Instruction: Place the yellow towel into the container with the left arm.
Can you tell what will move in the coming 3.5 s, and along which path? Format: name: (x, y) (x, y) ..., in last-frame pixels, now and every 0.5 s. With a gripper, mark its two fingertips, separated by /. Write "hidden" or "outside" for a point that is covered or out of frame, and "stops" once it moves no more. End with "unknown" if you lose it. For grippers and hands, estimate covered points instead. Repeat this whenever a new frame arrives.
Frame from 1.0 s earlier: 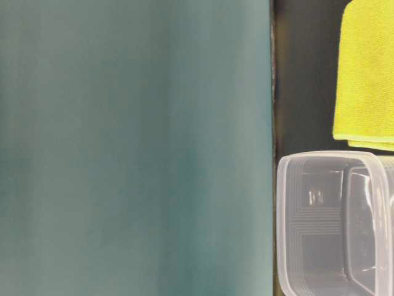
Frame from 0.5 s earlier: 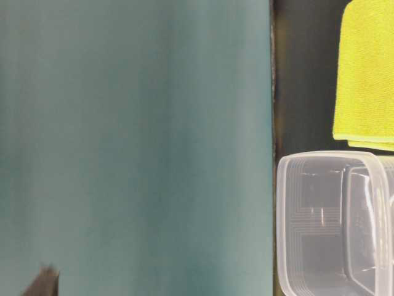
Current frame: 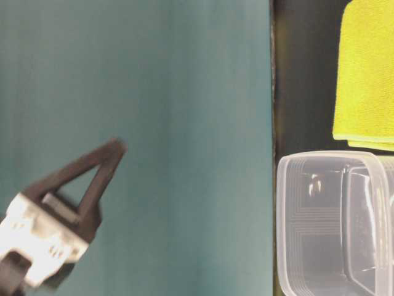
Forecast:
yellow towel: (368, 73) (368, 73) (368, 73) (350, 74) (253, 79) (249, 194) (291, 231) (327, 230)
black robot gripper: (124, 146)/(118, 141) (239, 64)/(236, 59) (370, 62)/(367, 59) (368, 67)/(367, 57) (232, 82)/(228, 78) (220, 209)/(214, 206) (263, 249)/(257, 245) (304, 255)/(283, 239)

